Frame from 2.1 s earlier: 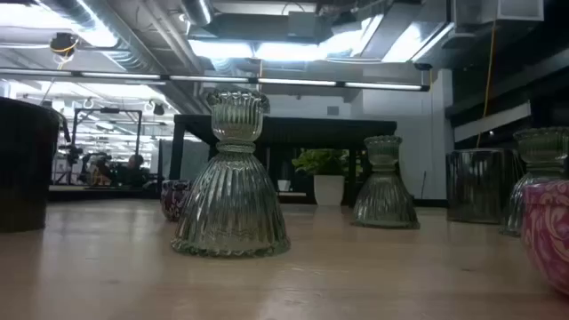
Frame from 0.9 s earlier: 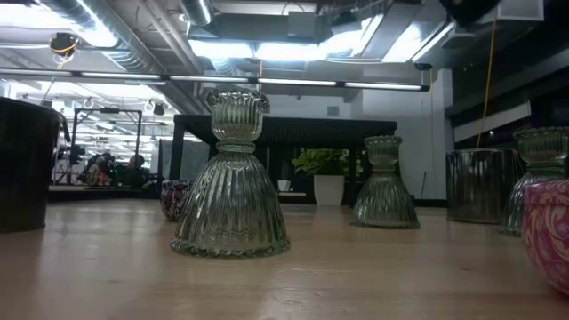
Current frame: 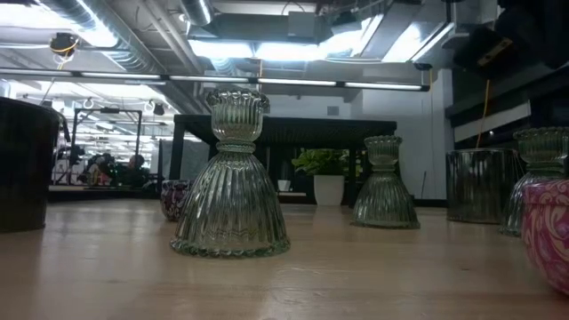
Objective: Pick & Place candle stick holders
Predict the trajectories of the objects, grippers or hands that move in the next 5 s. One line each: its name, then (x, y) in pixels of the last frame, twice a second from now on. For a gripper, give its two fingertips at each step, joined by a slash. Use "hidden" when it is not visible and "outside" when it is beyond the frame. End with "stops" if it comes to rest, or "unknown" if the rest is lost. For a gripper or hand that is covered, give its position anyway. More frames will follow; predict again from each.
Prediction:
ribbed glass candlestick holder: (543, 185) (543, 185) (543, 185) (544, 185) (545, 178) (545, 146) (494, 114) (409, 83) (354, 74) (346, 101) (343, 116)
robot's right gripper: (567, 60)/(565, 61) (565, 71)/(543, 84) outside/(551, 134) outside/(553, 157) outside/(563, 154) (559, 102)/(552, 105) (483, 44)/(478, 47) (392, 26)/(390, 27) (359, 49)/(358, 48) (350, 95)/(350, 95) (345, 103)/(344, 102)

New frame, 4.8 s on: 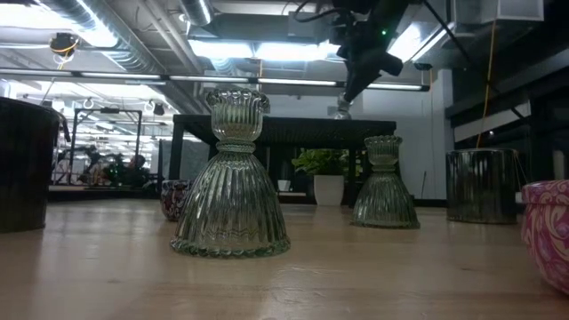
robot's right gripper: (346, 103)/(345, 103) (345, 104)/(343, 102) (344, 94)/(341, 90) (373, 71)/(371, 70) (372, 102)/(371, 103) (350, 106)/(351, 106) (381, 110)/(380, 111) (408, 77)/(405, 85) (439, 25)/(428, 43) outside outside

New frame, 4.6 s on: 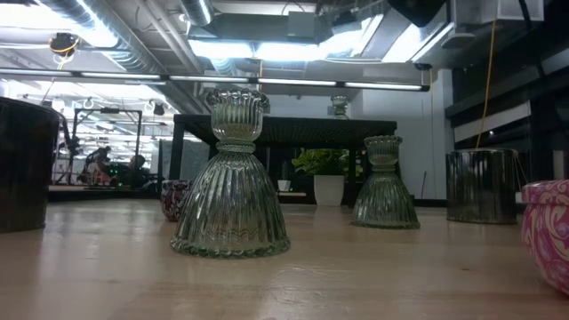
robot's right gripper: outside outside (354, 8)/(348, 24) outside/(328, 11) (365, 52)/(354, 62) (385, 94)/(374, 101) (385, 118)/(375, 122) (394, 130)/(385, 133) (389, 132)/(381, 135) (391, 130)/(382, 134) (394, 143)/(378, 149)

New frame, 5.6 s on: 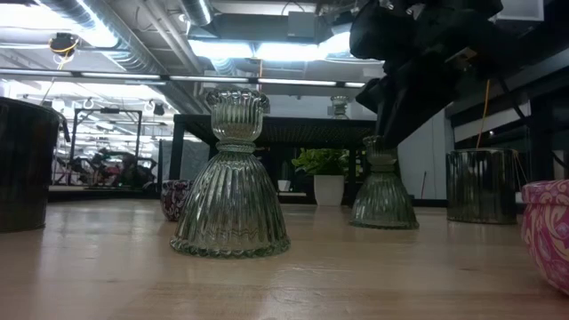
ribbed glass candlestick holder: (382, 185) (380, 184) (379, 180) (363, 144) (380, 68) (386, 69) (391, 69) (396, 69) (382, 66) (369, 62) (359, 78)
robot's right gripper: (386, 152)/(379, 154) (384, 152)/(379, 153) (380, 136)/(374, 139) (359, 88)/(357, 91) (373, 18)/(371, 22) outside (376, 15)/(375, 18) (392, 33)/(391, 35) (397, 31)/(396, 32) (374, 32)/(374, 34) (358, 55)/(358, 56)

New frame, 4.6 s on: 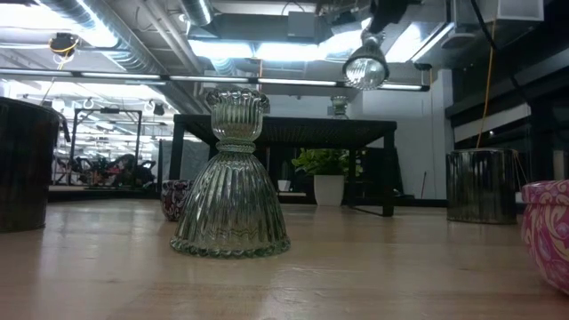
ribbed glass candlestick holder: (366, 61) (357, 82) (352, 98) (350, 106) stops
robot's right gripper: (370, 34)/(370, 36) (356, 59)/(356, 60) (353, 77)/(353, 78) (351, 80)/(351, 80) (350, 89)/(350, 90) (348, 88)/(348, 89) (353, 66)/(353, 71) (388, 16)/(383, 34) outside outside outside

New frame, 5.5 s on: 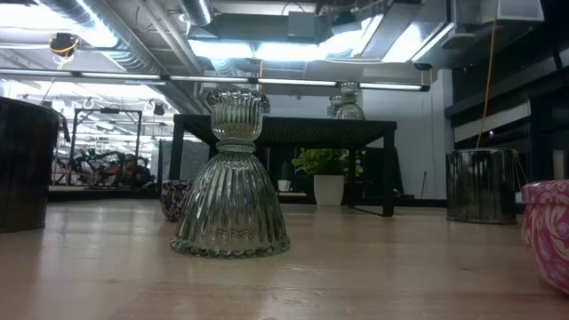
ribbed glass candlestick holder: (233, 179) (233, 179) (233, 179) (233, 179) (233, 179) (240, 179) (245, 180) (243, 180) (230, 162) (224, 143) (229, 136)
robot's right gripper: outside outside outside outside/(185, 18) (190, 28)/(217, 65) (215, 83)/(232, 103) (227, 114)/(237, 121) (226, 116)/(232, 120) (233, 89)/(237, 95) (238, 56)/(242, 61) (269, 25)/(270, 30)

